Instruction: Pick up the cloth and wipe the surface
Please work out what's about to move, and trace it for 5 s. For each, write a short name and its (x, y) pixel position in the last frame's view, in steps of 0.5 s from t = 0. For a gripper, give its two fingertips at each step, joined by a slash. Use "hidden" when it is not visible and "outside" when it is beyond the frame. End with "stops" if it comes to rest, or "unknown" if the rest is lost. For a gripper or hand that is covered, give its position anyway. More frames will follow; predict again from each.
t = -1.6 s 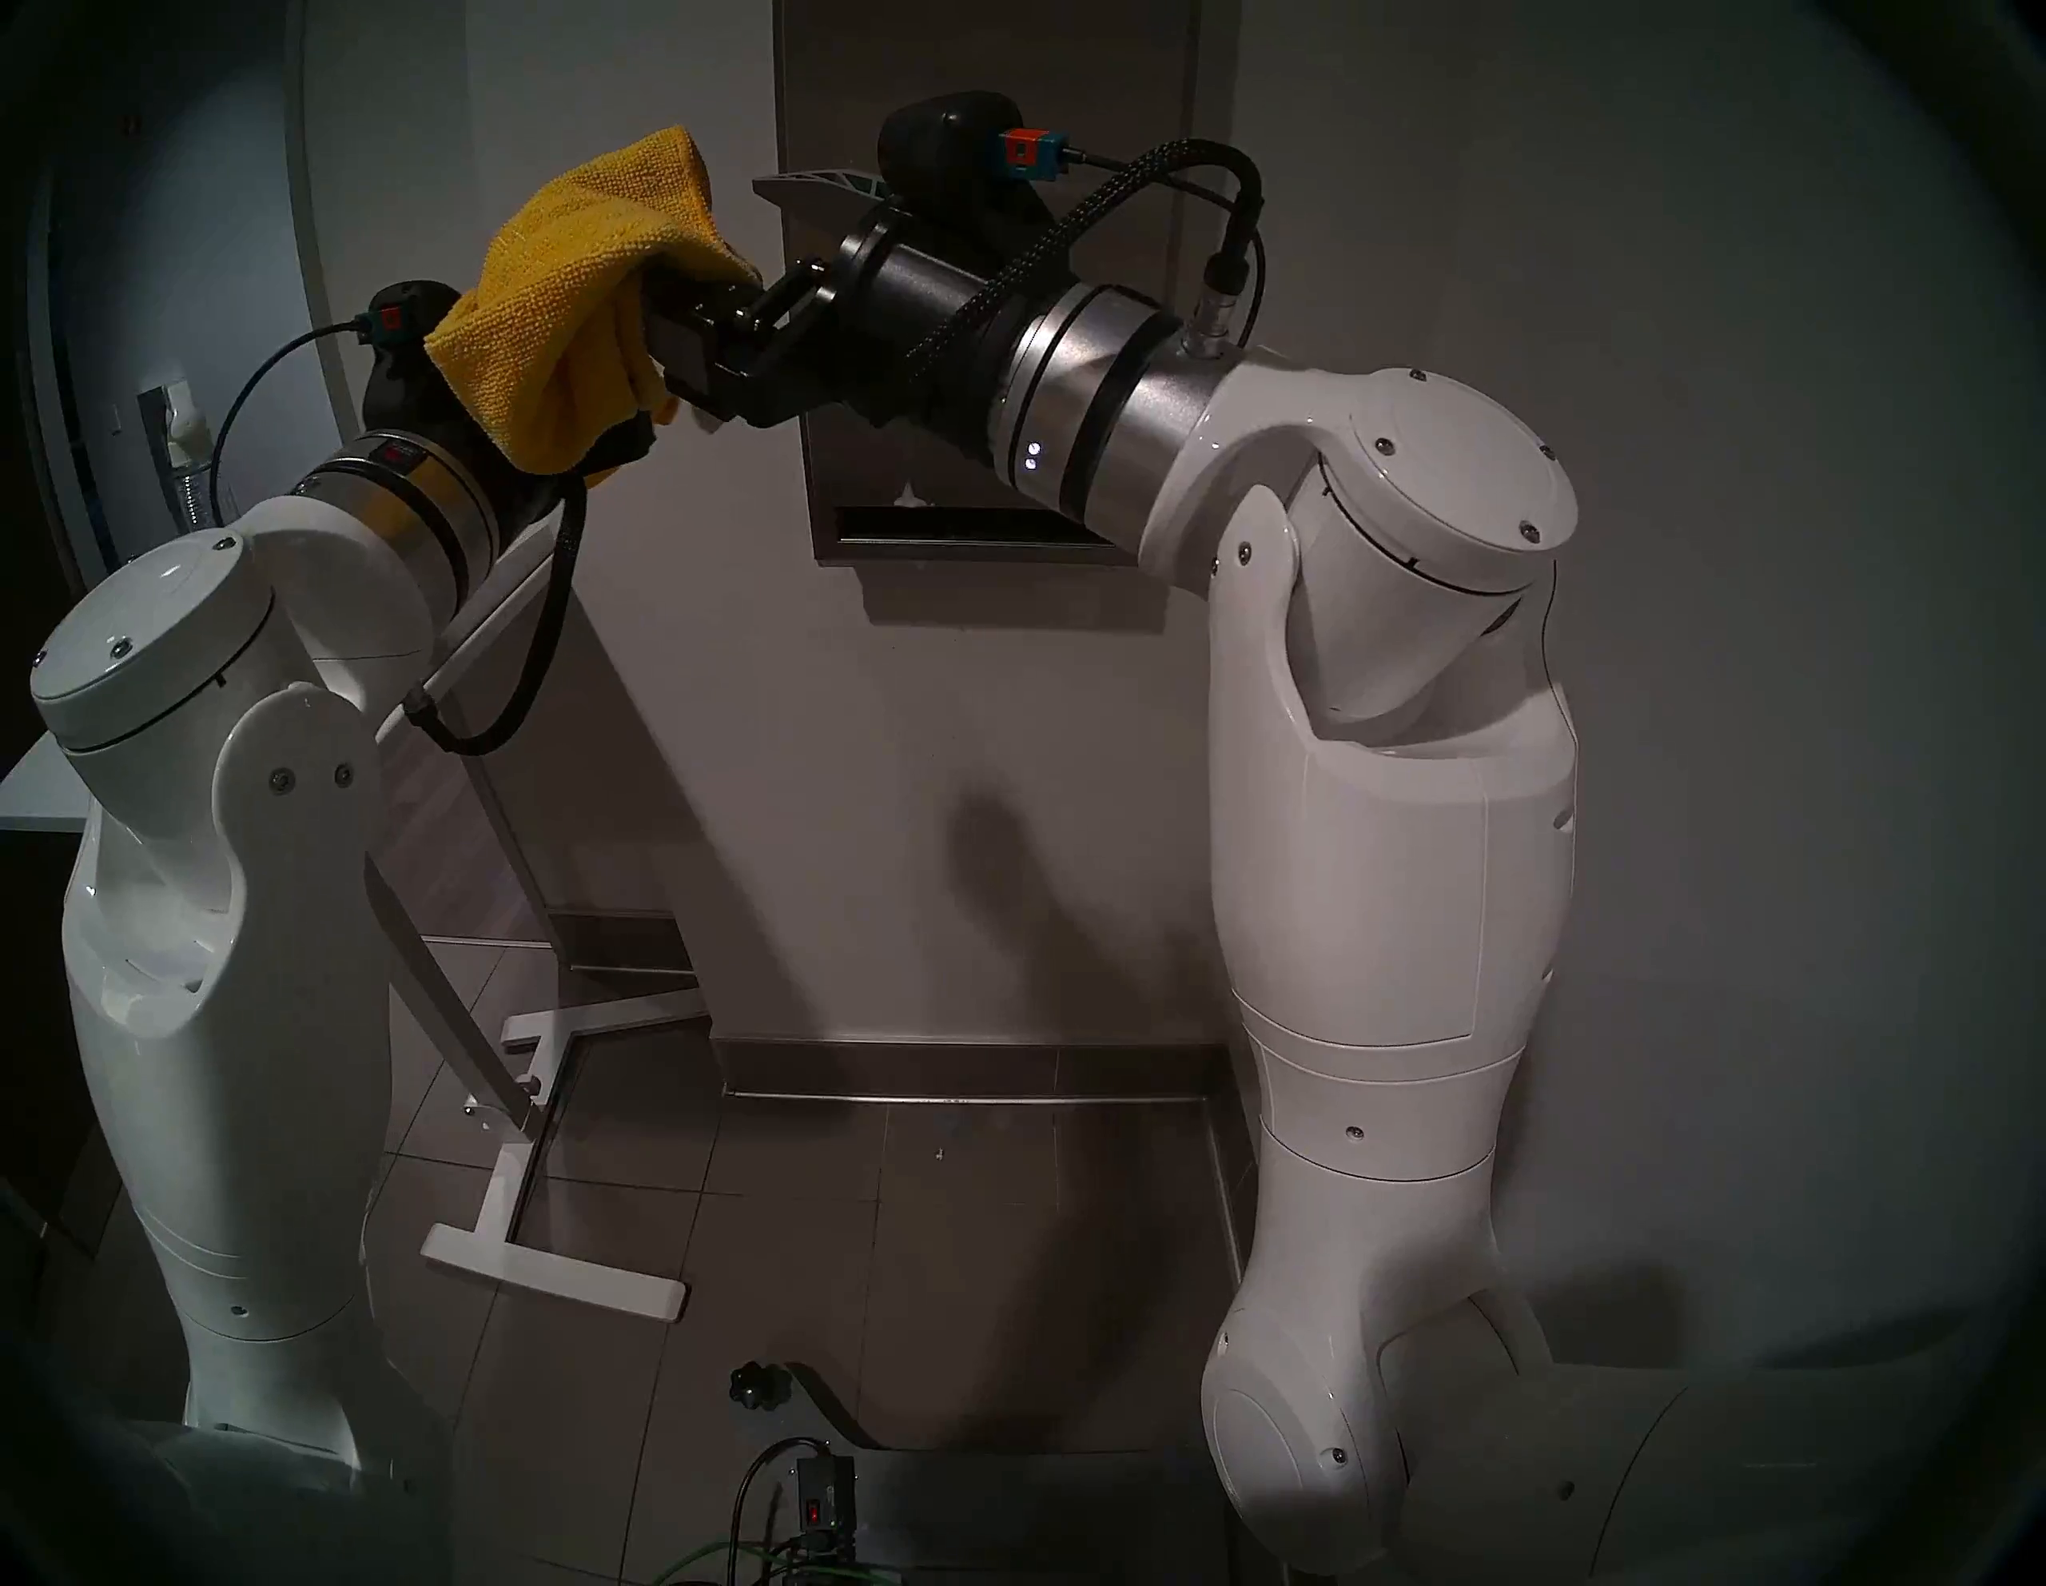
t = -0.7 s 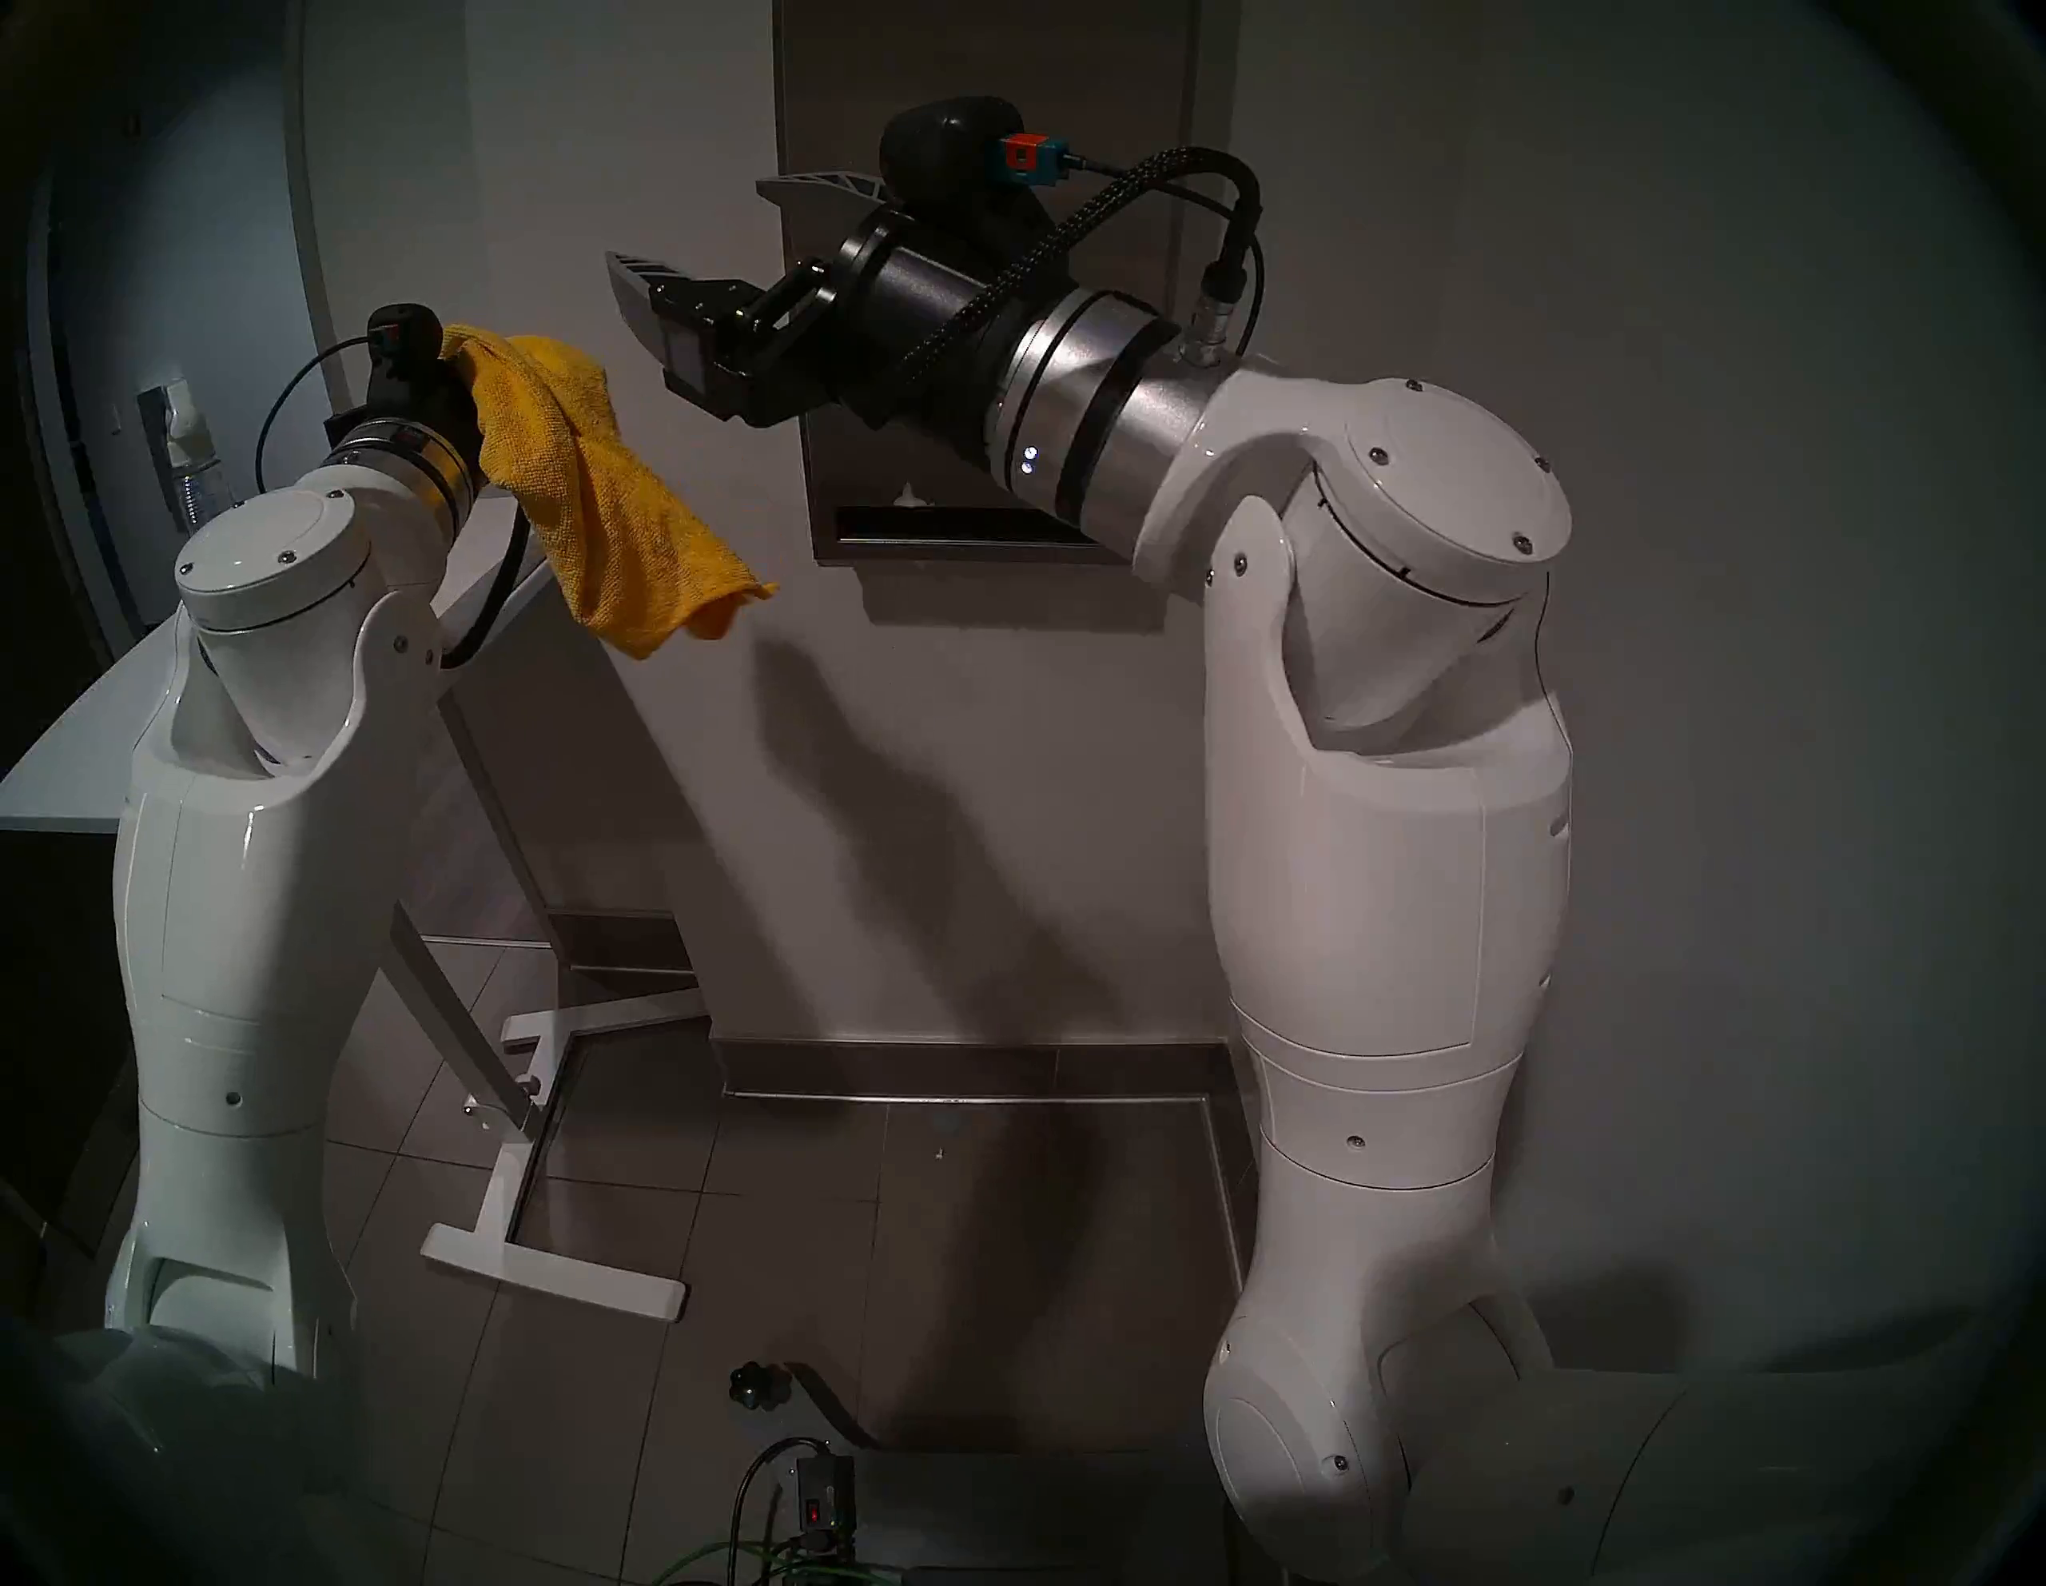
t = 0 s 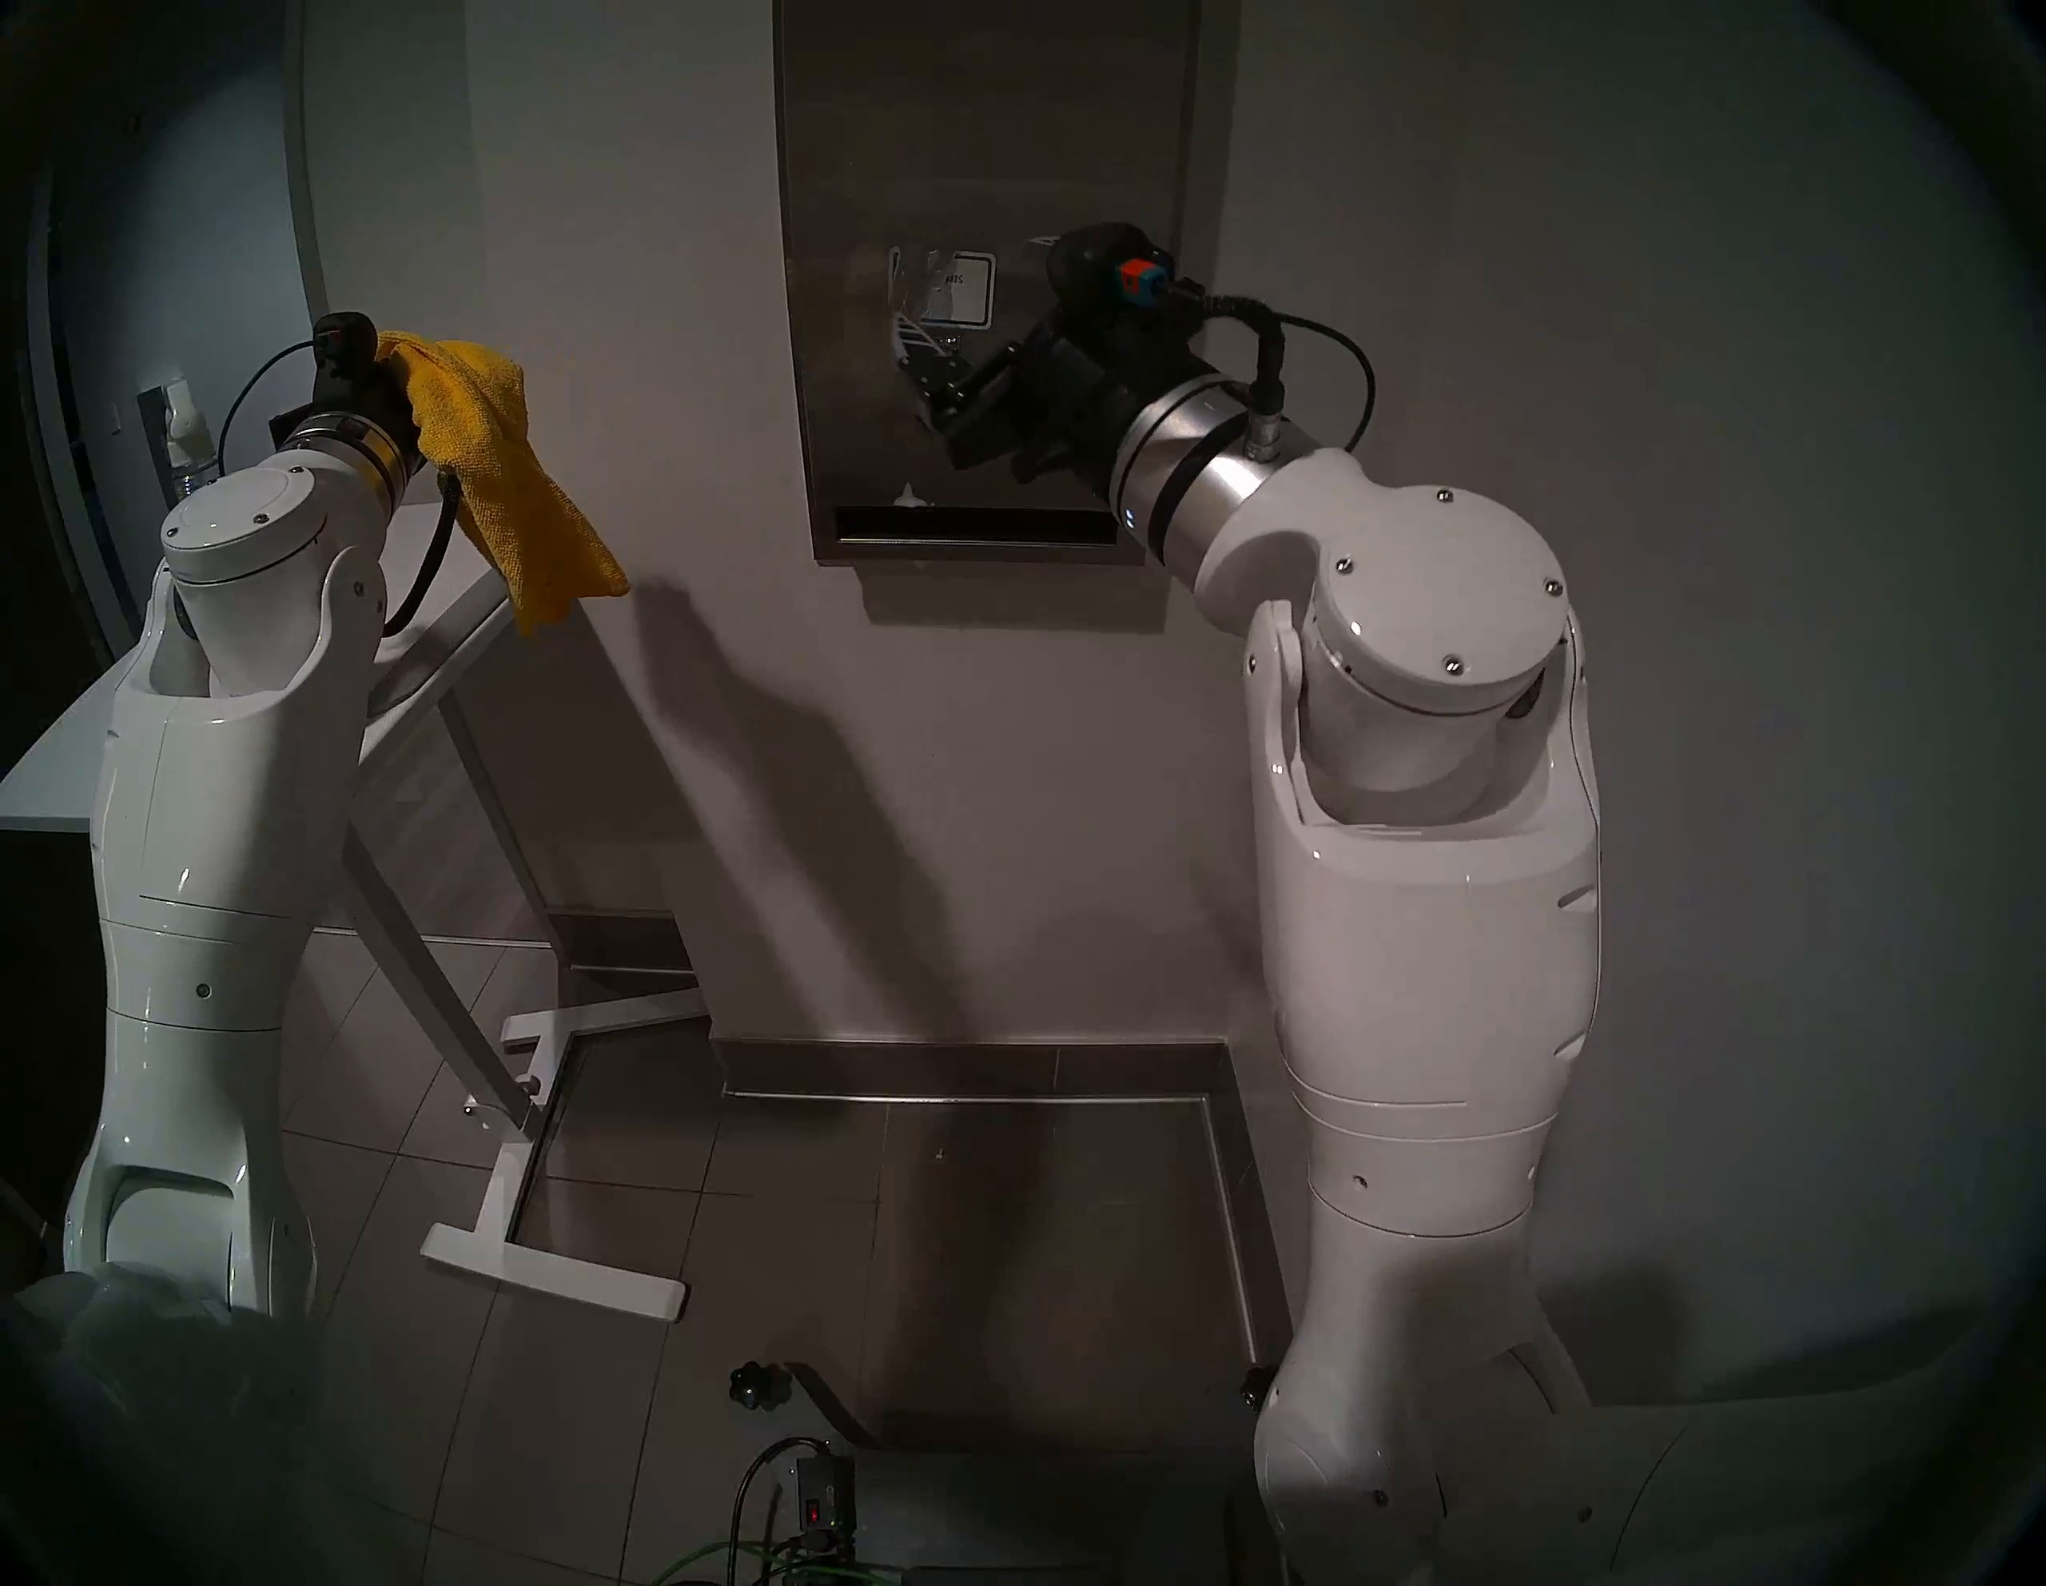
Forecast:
yellow cloth: (499, 470) (472, 495) (460, 541) (472, 572) (443, 542) (429, 509) (425, 483) (439, 477) (452, 454) (410, 492) (395, 515)
robot's left gripper: (388, 376)/(397, 376) (339, 387)/(348, 386) (346, 468)/(354, 467) (364, 515)/(372, 513) (325, 482)/(333, 480) (311, 455)/(319, 453) (319, 424)/(326, 422) (340, 434)/(347, 432) (363, 408)/(371, 405) (316, 475)/(322, 471) (272, 495)/(279, 492)
robot's right gripper: (1079, 278)/(952, 350) (1221, 329)/(1092, 394) (1260, 369)/(1117, 421) (1223, 364)/(1066, 417) (1185, 396)/(1027, 454) (1160, 400)/(1001, 461) (1148, 406)/(989, 465) (1158, 406)/(999, 462) (1166, 405)/(1007, 461) (1187, 380)/(1022, 434) (1200, 340)/(1025, 395)

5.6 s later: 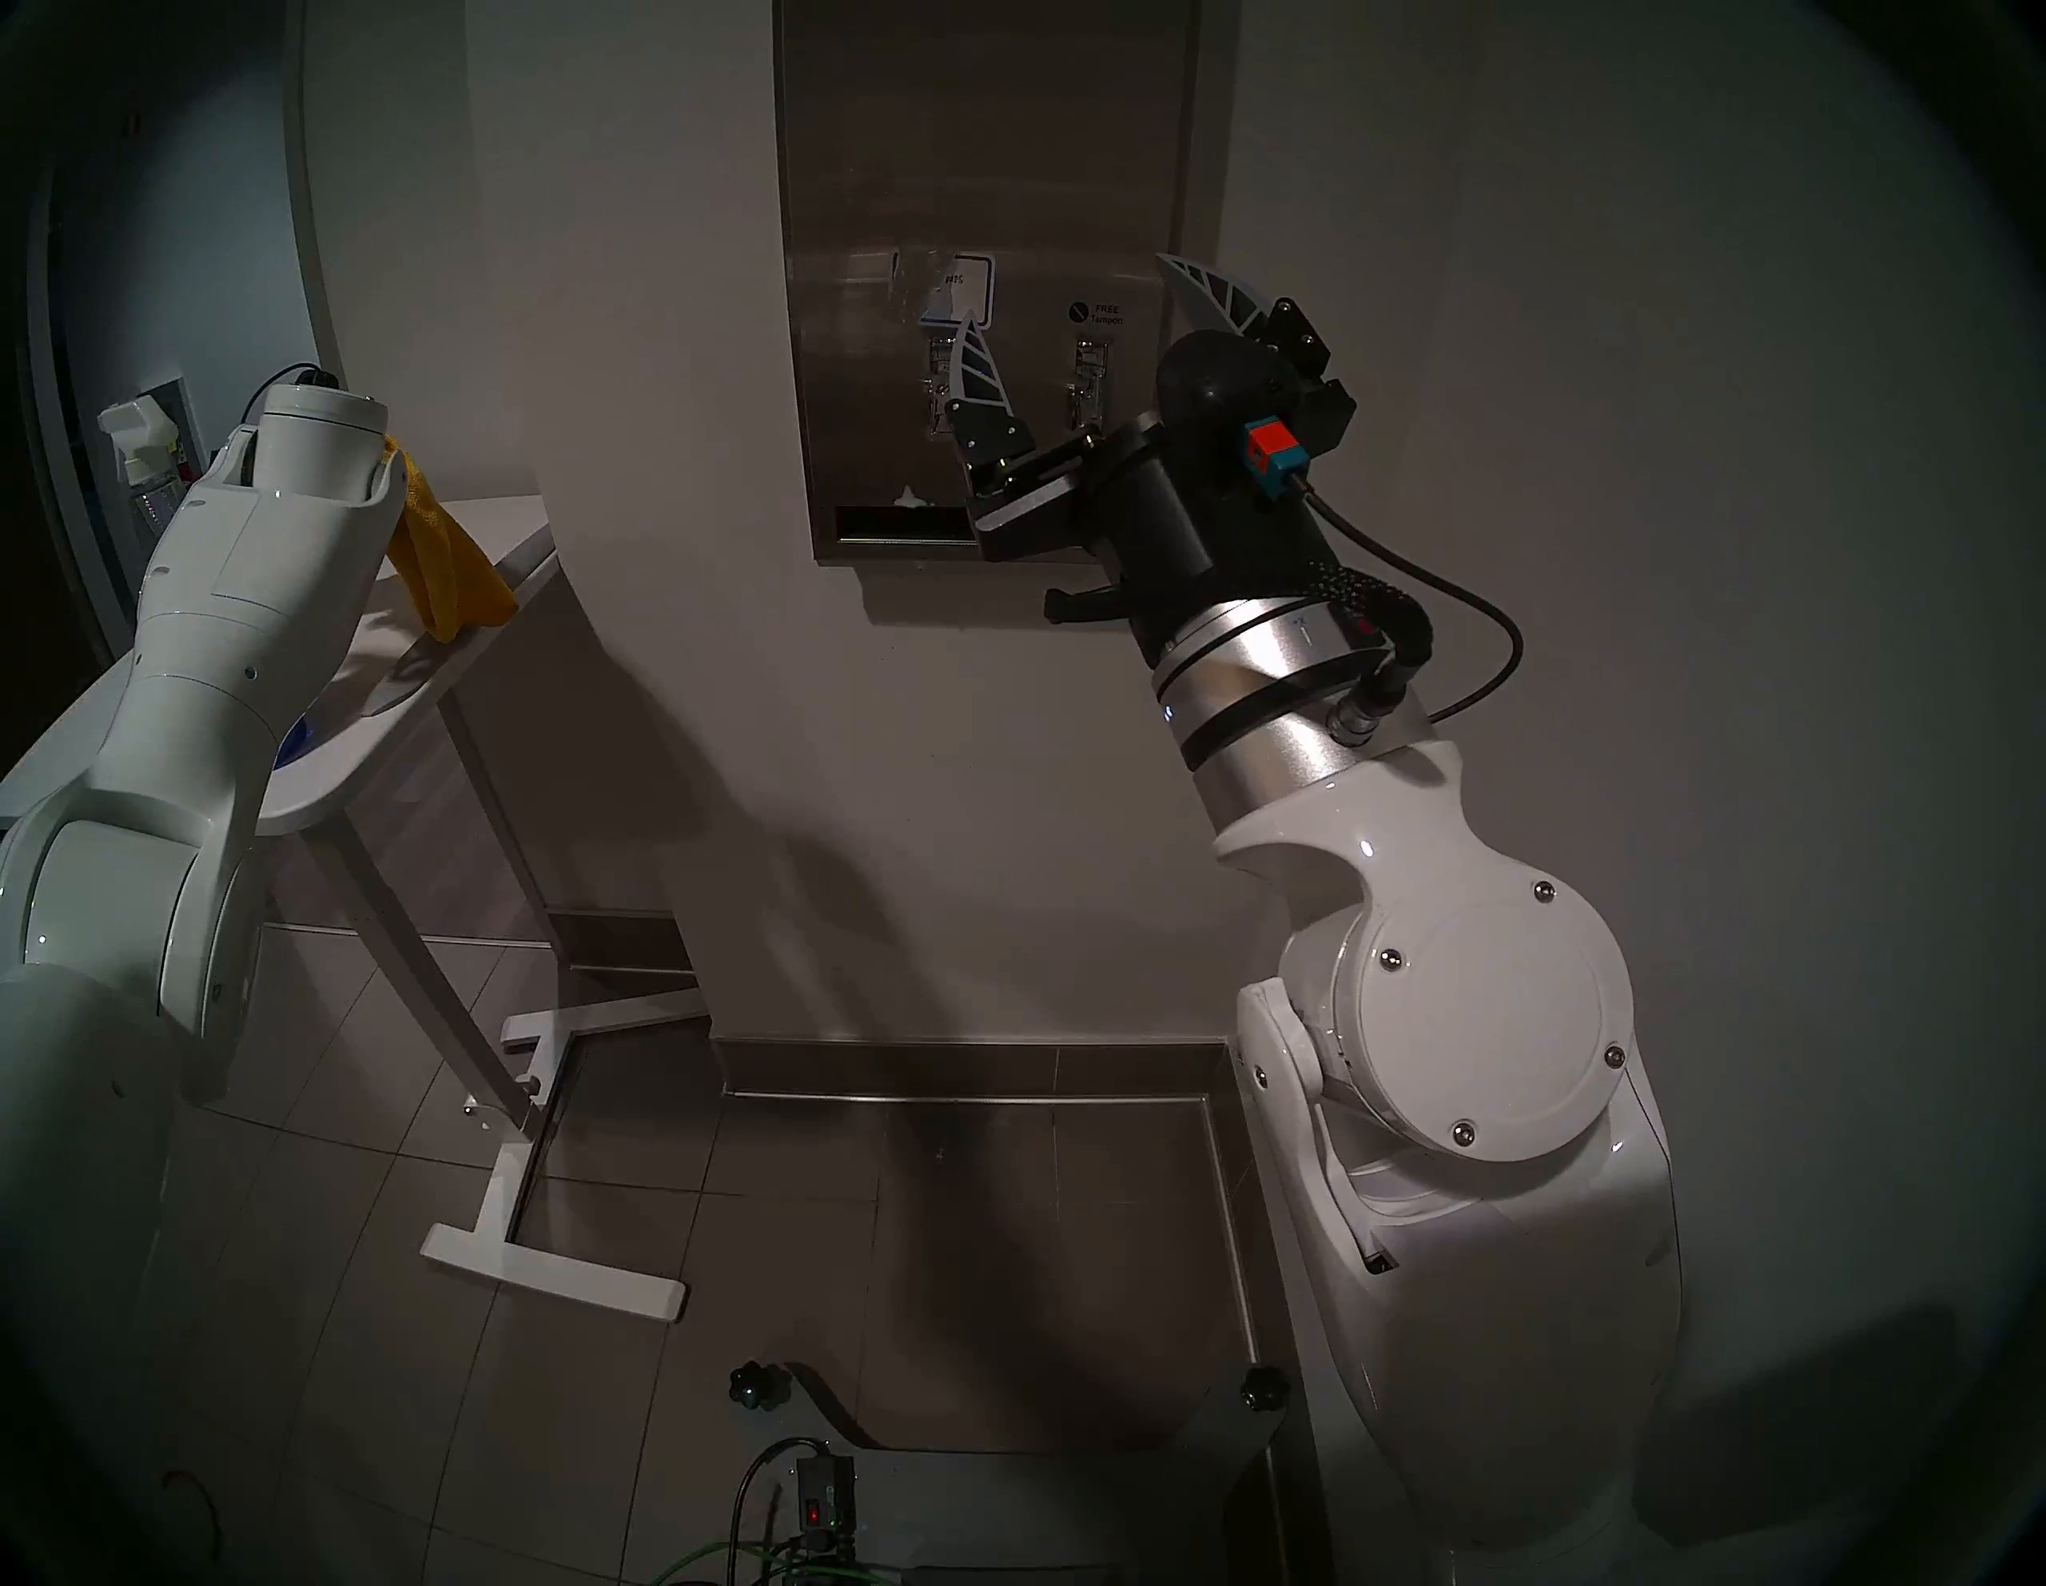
yellow cloth: (419, 531) (391, 517) (372, 505) (384, 496) (409, 524) (419, 531) (412, 497) (404, 512) (386, 500) (397, 508) (390, 524)
robot's left gripper: (280, 464)/(287, 465) (255, 414)/(260, 416) (247, 361)/(252, 364) (289, 337)/(293, 342) (314, 355)/(328, 383) (319, 341)/(363, 419) (340, 347)/(346, 356) (301, 350)/(316, 373) (286, 316)/(328, 385) (288, 307)/(327, 376) (288, 340)/(314, 388)
robot's right gripper: (1201, 327)/(1019, 384) (1203, 340)/(1023, 398) (1209, 344)/(1027, 402) (1210, 351)/(1029, 410) (1215, 358)/(1034, 416) (1211, 375)/(1033, 434) (1212, 395)/(1037, 455) (1228, 410)/(1057, 469) (1235, 421)/(1066, 480) (1239, 431)/(1071, 490) (1243, 436)/(1076, 495)

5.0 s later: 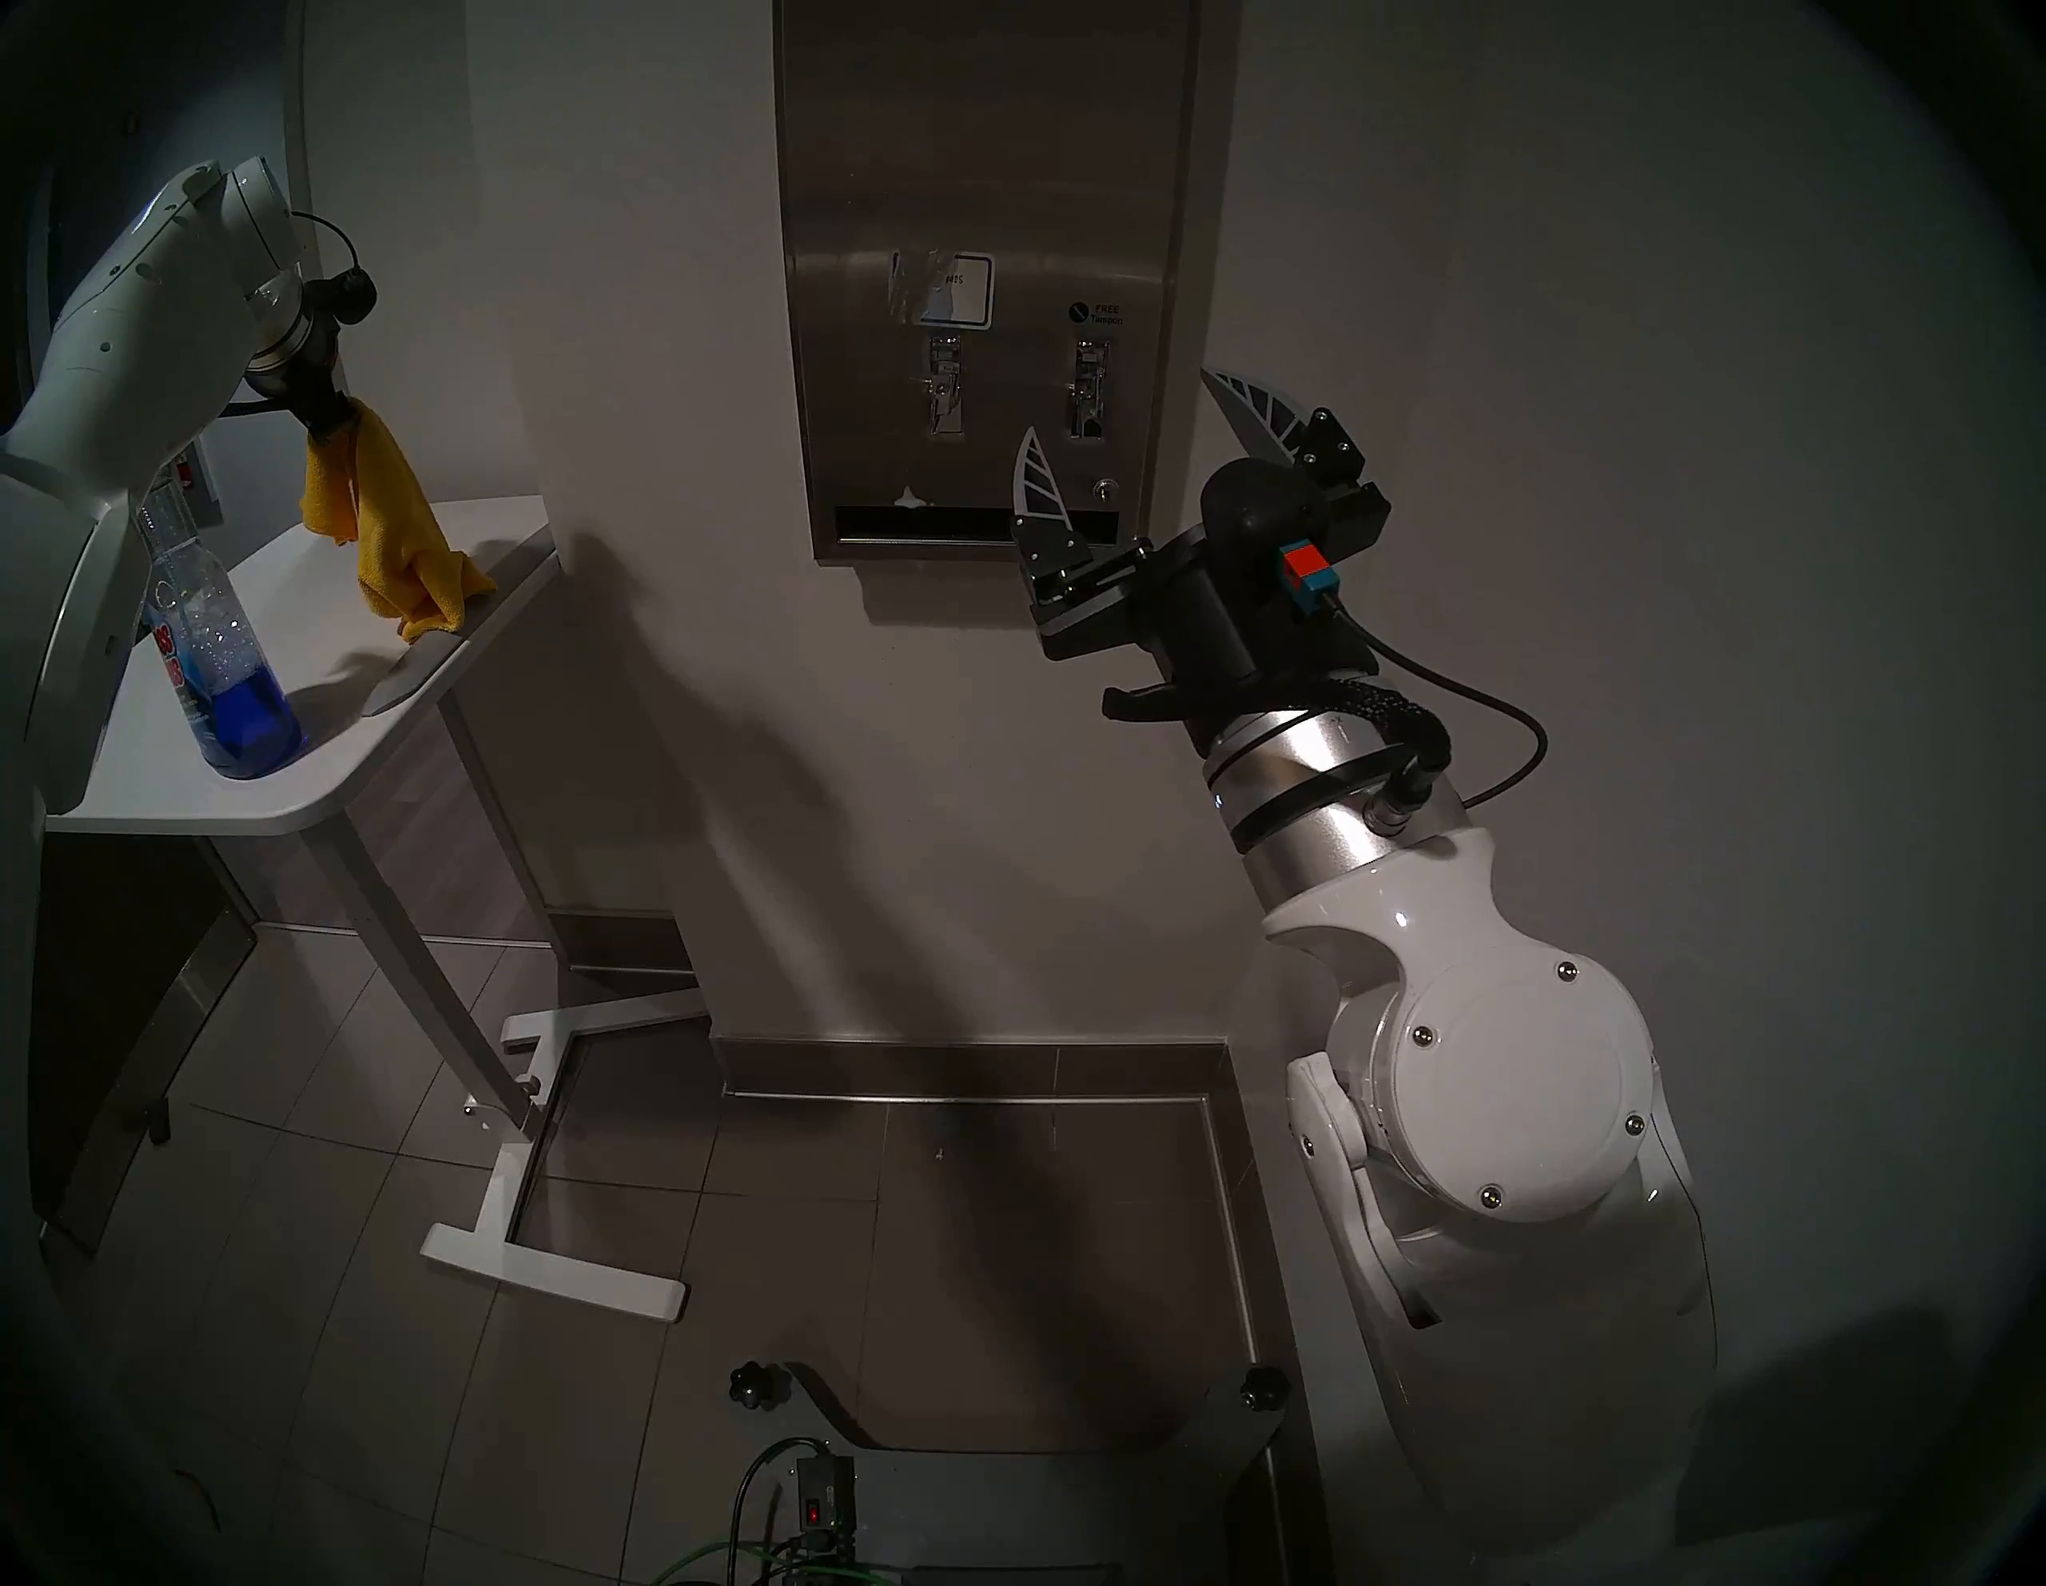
yellow cloth: (390, 524) (397, 515) (388, 536) (382, 547) (384, 565) (368, 592) (372, 598) (371, 590) (355, 569) (347, 555) (369, 563)
spray bottle with blue liquid: (205, 633) (205, 633) (205, 633) (205, 633) (202, 634) (191, 636) (173, 647) stops
robot's left gripper: (288, 340)/(314, 388) (310, 326)/(340, 386) (279, 346)/(308, 421) (273, 351)/(303, 426) (286, 376)/(315, 452) (270, 464)/(271, 467) (294, 486)/(331, 552) (350, 417)/(390, 485) (300, 347)/(329, 421) (240, 371)/(260, 444) (299, 425)/(336, 496)
robot's right gripper: (1243, 436)/(1076, 495) (1242, 440)/(1074, 499) (1240, 447)/(1073, 507) (1238, 453)/(1070, 514) (1224, 464)/(1057, 527) (1238, 467)/(1072, 530) (1208, 474)/(1043, 541) (1178, 489)/(1015, 562) (1206, 522)/(1050, 591) (1206, 537)/(1054, 605) (1257, 511)/(1105, 575)

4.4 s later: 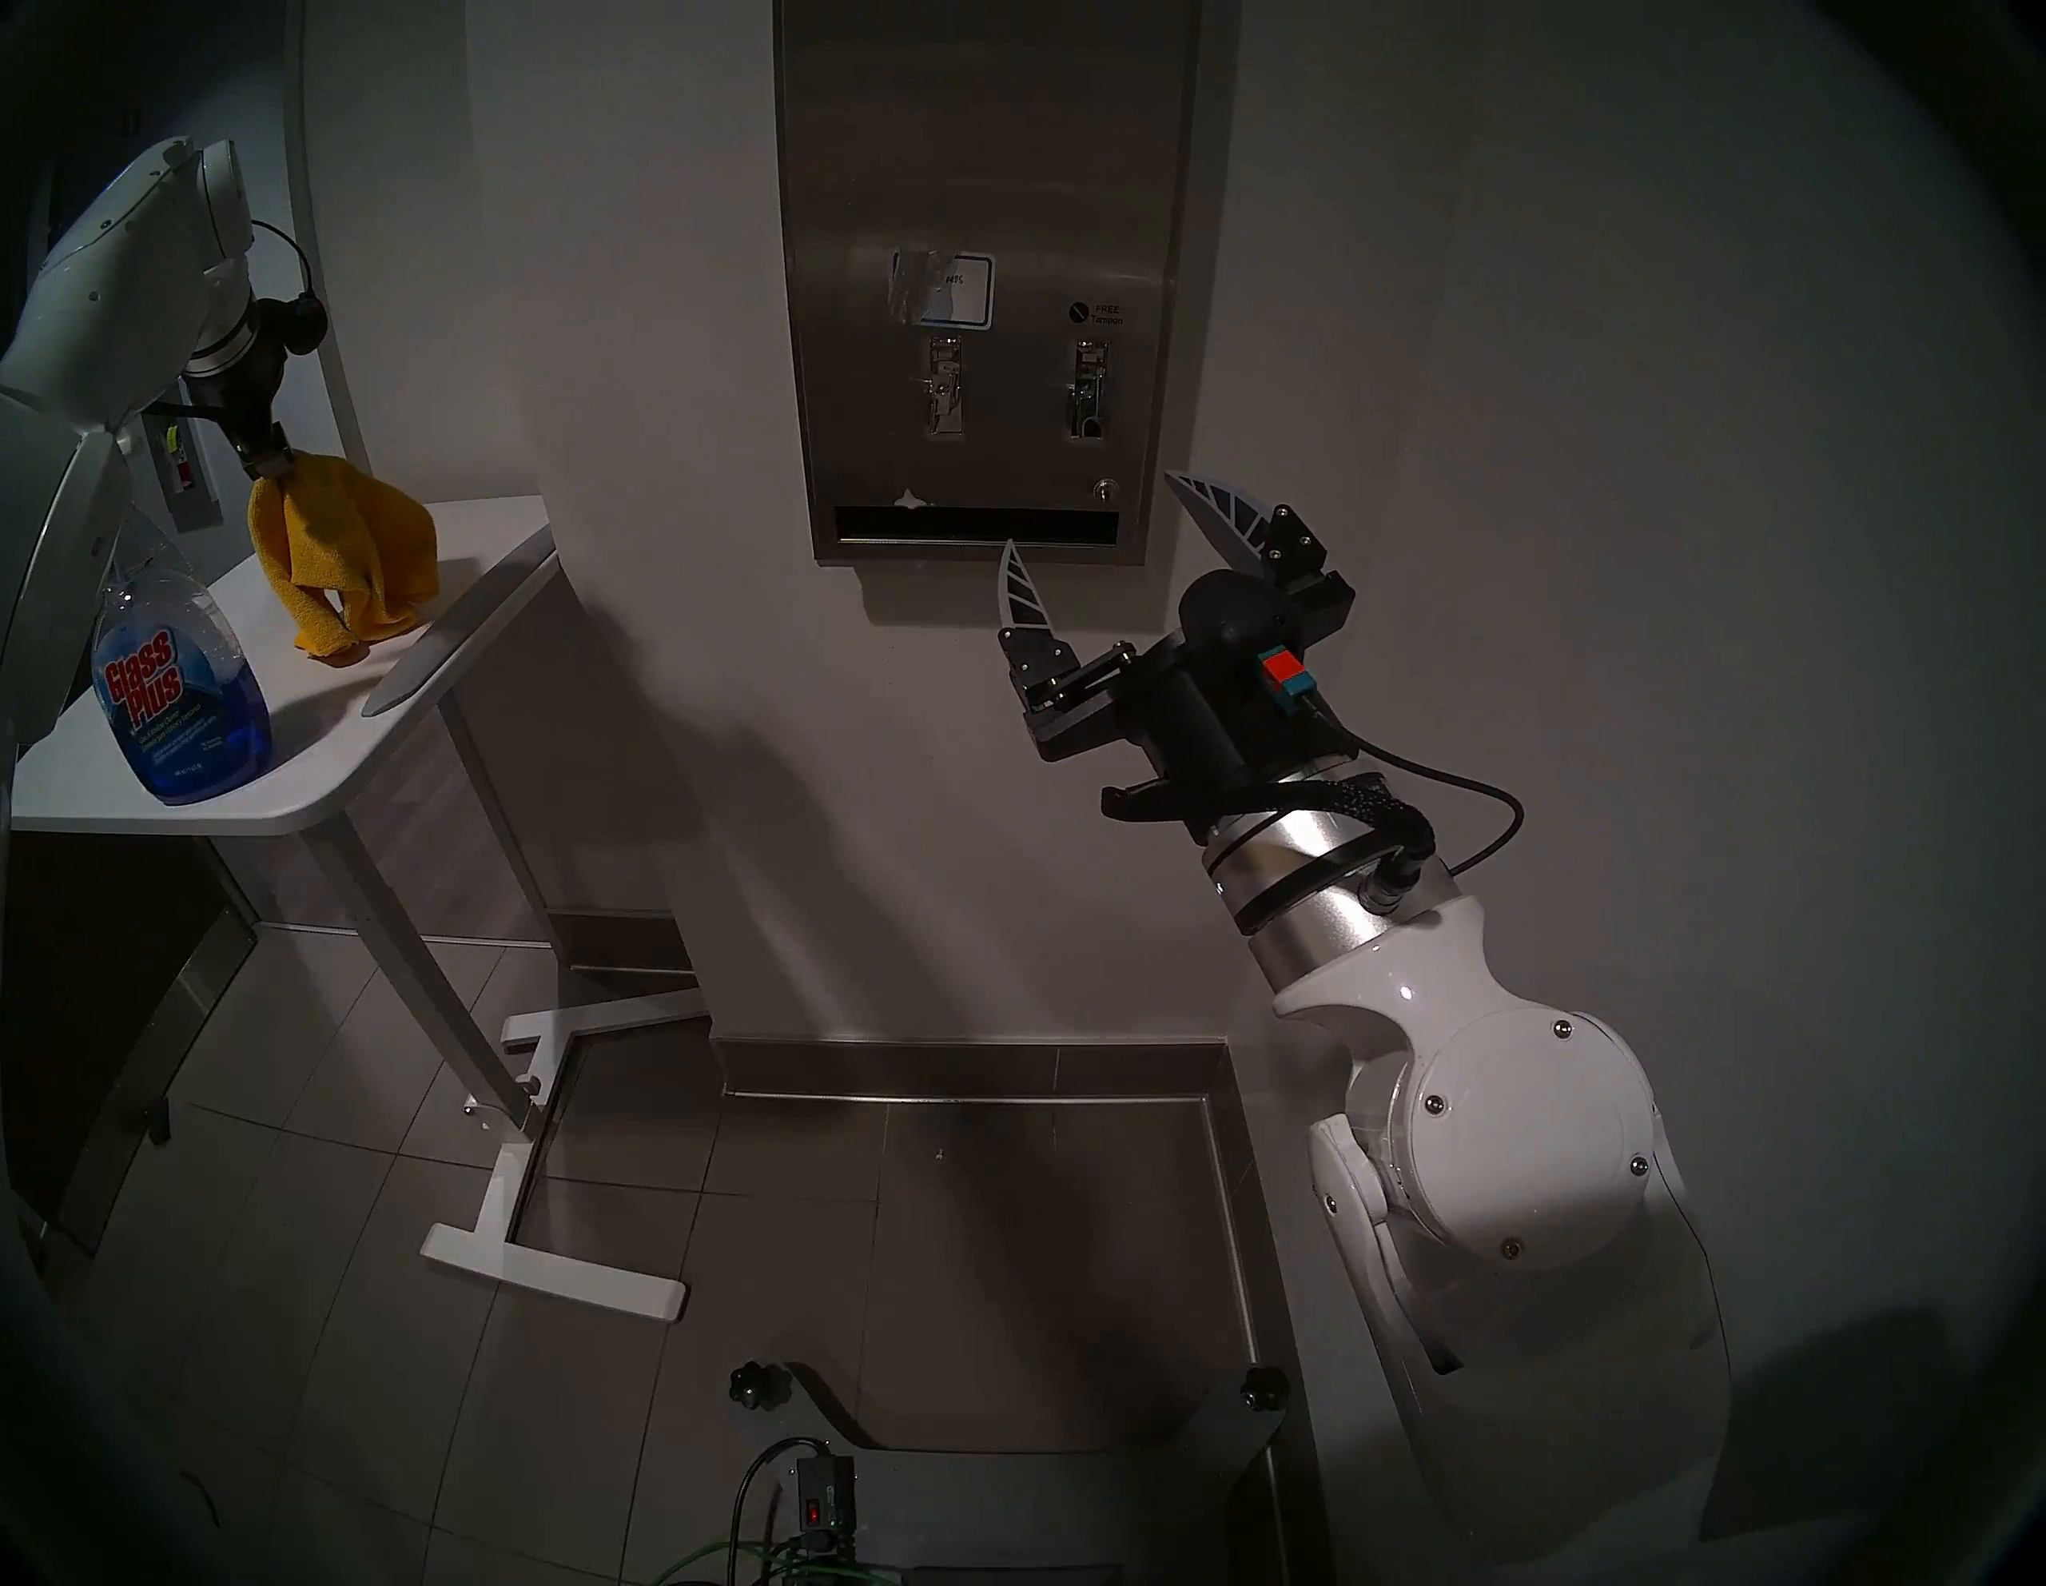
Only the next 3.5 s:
yellow cloth: (342, 553) (364, 561) (386, 569) (397, 572) (397, 572) (397, 572) (397, 572) hidden
robot's left gripper: (241, 365)/(260, 438) (288, 411)/(323, 482) (330, 451)/(370, 520) (361, 290)/(409, 355) (387, 145)/(439, 175) (473, 313)/(542, 346) (625, 558)/(686, 577) (731, 640)/(787, 656)
robot's right gripper: (1209, 535)/(1057, 603) (1233, 521)/(1081, 588) (1271, 501)/(1120, 566) (1201, 536)/(1056, 609) (1168, 551)/(1025, 628) (1136, 560)/(994, 639) (1106, 566)/(965, 645) (1082, 567)/(941, 647)

